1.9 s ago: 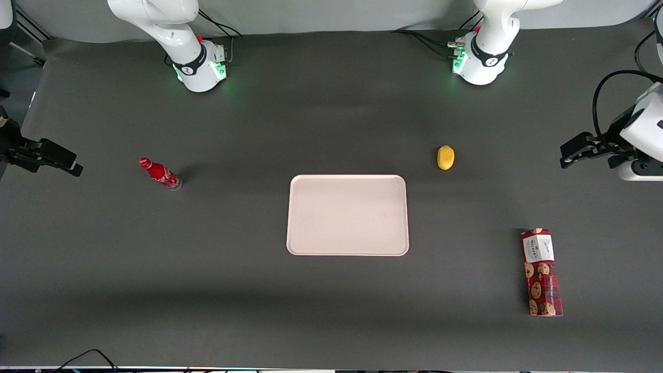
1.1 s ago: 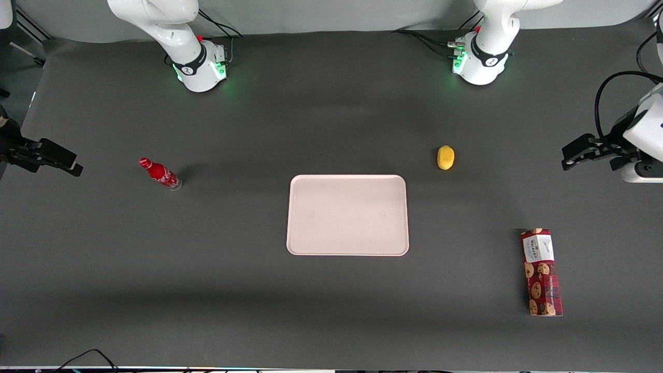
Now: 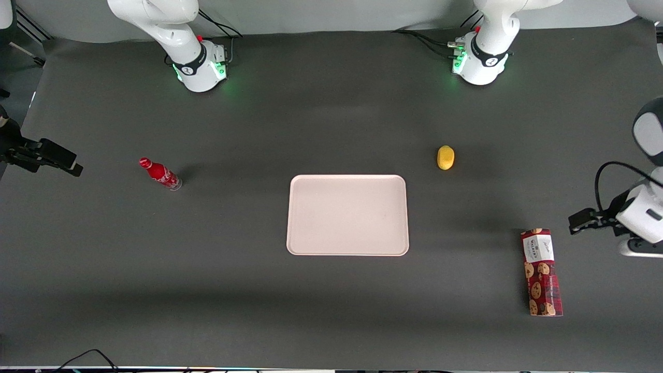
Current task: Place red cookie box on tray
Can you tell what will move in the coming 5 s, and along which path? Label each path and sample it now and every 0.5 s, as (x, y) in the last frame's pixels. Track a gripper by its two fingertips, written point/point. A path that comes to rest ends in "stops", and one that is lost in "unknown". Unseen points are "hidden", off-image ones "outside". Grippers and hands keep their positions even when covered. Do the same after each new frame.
red cookie box: (541, 271) (541, 271) (541, 271) (541, 271) (539, 272) (546, 271) (583, 238) (595, 196) (548, 173) (476, 167) (430, 173)
gripper: (573, 231)/(614, 232) (556, 257)/(593, 259) (535, 267)/(567, 269) (522, 269)/(553, 271) (525, 271)/(546, 272) (533, 273)/(540, 273) (574, 248)/(581, 248) (607, 195)/(615, 195) (545, 175)/(553, 175) (461, 163)/(468, 163) (417, 174)/(423, 174)

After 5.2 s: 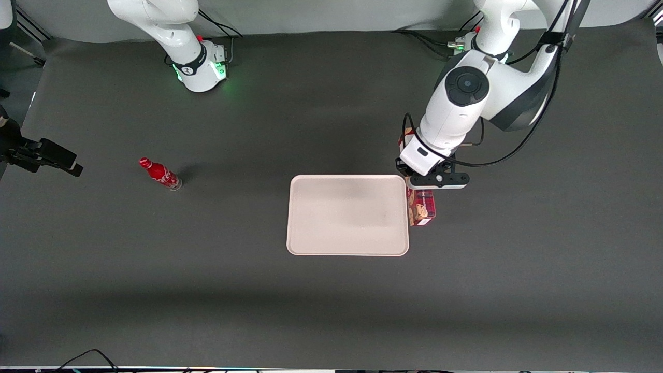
red cookie box: (417, 177) (405, 189) (397, 196) (391, 201) (389, 205) stops
gripper: (412, 179)/(418, 179) (401, 191)/(406, 191) (391, 200)/(396, 200) (387, 203)/(392, 202) (385, 206)/(390, 206) (380, 207)/(395, 207) (374, 207)/(401, 206) (382, 206)/(413, 206) (418, 171)/(456, 173) (500, 158)/(544, 156) (528, 162)/(568, 158)

